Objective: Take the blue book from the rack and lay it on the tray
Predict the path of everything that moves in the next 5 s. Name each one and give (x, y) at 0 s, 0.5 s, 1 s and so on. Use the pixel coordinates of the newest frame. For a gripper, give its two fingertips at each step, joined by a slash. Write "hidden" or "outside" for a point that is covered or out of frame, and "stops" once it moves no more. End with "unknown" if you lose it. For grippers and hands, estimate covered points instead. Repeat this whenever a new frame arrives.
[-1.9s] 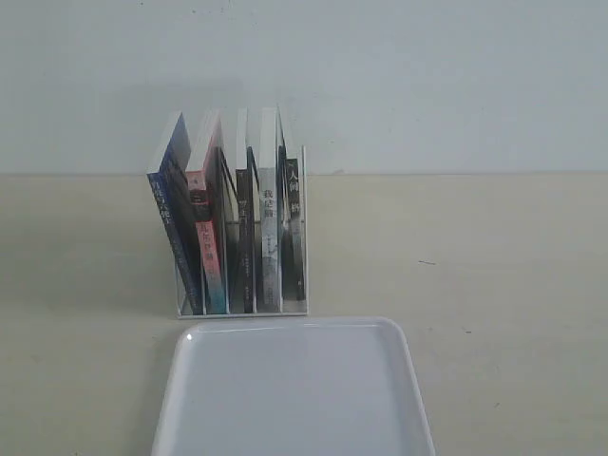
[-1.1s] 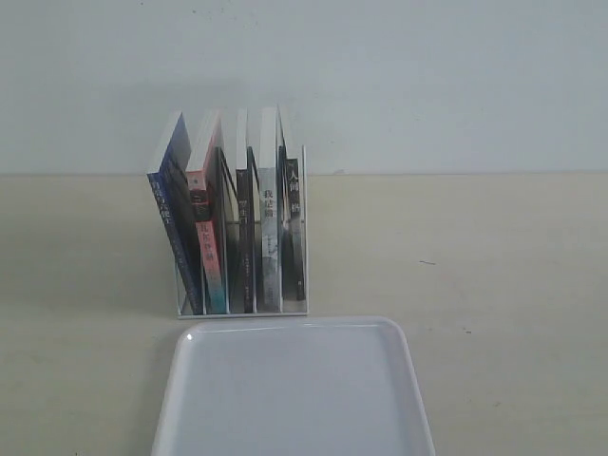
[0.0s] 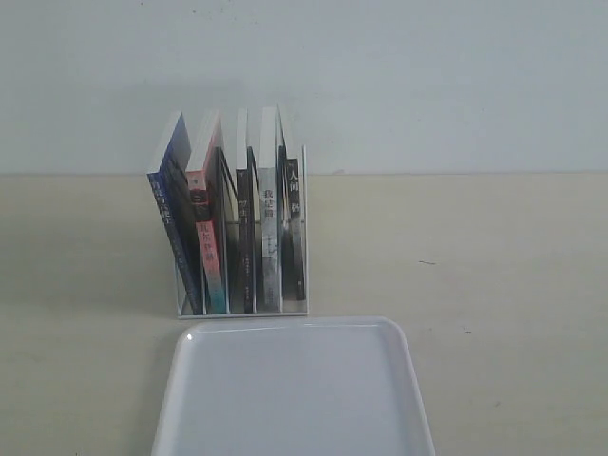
pink and teal book: (210, 209) (210, 209) (210, 209) (210, 209) (210, 209) (210, 209) (210, 209) (210, 209) (209, 207) (200, 189) (182, 125)
black robot gripper: outside outside outside outside (41, 125)/(51, 126) (142, 146)/(170, 147) (183, 159)/(218, 159) (182, 168)/(219, 168) (180, 169)/(214, 171) (164, 139)/(200, 144) (129, 61)/(170, 66)

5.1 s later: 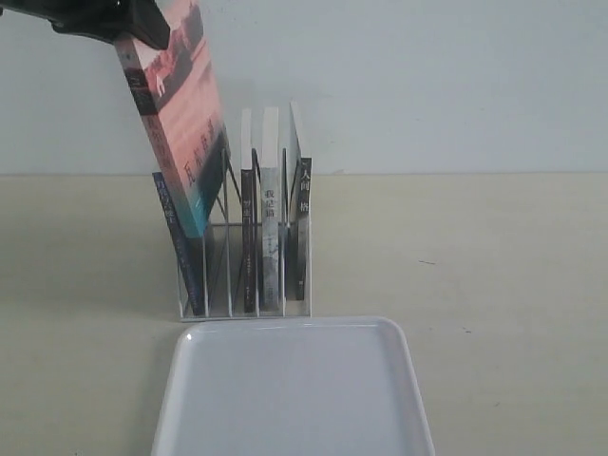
pink and teal book: (178, 110) (180, 97) (196, 124) (210, 162) (218, 195) (219, 206) stops
black robot gripper: (122, 44)/(163, 49) (120, 27)/(164, 32) (150, 66)/(189, 70) (177, 109)/(212, 114) (191, 135)/(225, 137) (204, 96)/(241, 91) (244, 112)/(280, 106) (264, 124)/(300, 119) (286, 129)/(321, 125) (292, 133)/(328, 133) (289, 154)/(325, 155)

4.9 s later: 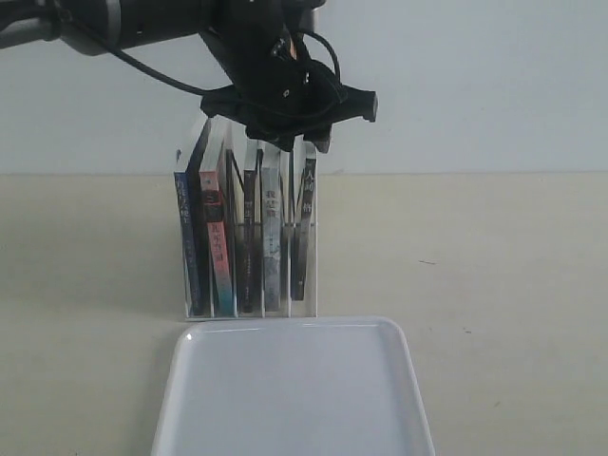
black book with white characters: (304, 203) (301, 202) (299, 202) (297, 195) (296, 179) (296, 152) (297, 183) (298, 201) (299, 209) stops
black robot gripper: (289, 151)/(325, 153) (288, 164)/(323, 165) (290, 166)/(314, 167) (290, 156)/(307, 157) (287, 129)/(304, 129) (282, 95)/(301, 96) (288, 135)/(306, 136) (291, 156)/(308, 157) (289, 148)/(321, 150) (234, 86)/(281, 93) (187, 100)/(235, 113)

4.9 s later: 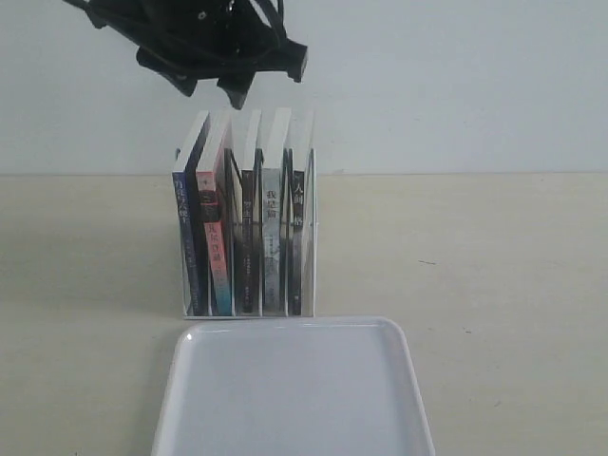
blue book: (195, 209) (195, 209) (196, 209) (196, 209) (197, 209) (195, 210) (192, 211) (185, 210) (174, 192) (155, 150) (125, 107)
black robot gripper: (189, 96)/(237, 109) (170, 128)/(217, 138) (152, 160)/(197, 167) (152, 162)/(196, 170) (152, 170)/(196, 177) (161, 183)/(189, 187) (166, 190)/(183, 192) (156, 165)/(176, 168) (141, 134)/(162, 138) (106, 82)/(130, 84) (81, 44)/(106, 45)

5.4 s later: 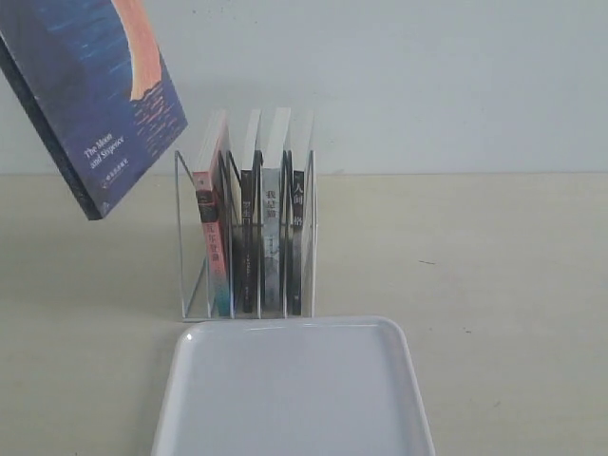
blue book: (84, 74) (118, 165) (153, 255) (196, 293) (241, 316) (286, 340) (300, 347) (308, 349) (315, 356) (322, 366) (330, 376)
white tray: (293, 399) (293, 399) (293, 399) (293, 399) (293, 399) (293, 399) (294, 399) (296, 399) (301, 400) (308, 401) (315, 402)
black robot gripper: outside outside (34, 272)/(47, 255) (80, 288)/(93, 272) (138, 309)/(149, 293) (196, 330)/(205, 315) (219, 336)/(228, 321) (234, 338)/(243, 323) (246, 352)/(257, 335) (256, 373)/(270, 354) (267, 394)/(283, 373)

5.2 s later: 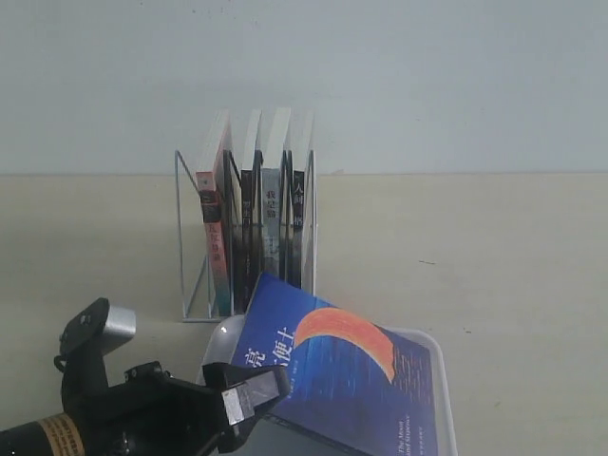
blue book: (333, 380) (330, 390) (328, 400) (324, 407) stops
black robot gripper: (271, 403)/(288, 380) (269, 409)/(282, 387) (267, 416)/(277, 395) (251, 418)/(258, 397) (167, 454)/(176, 445) (131, 454)/(140, 454) outside outside outside outside outside

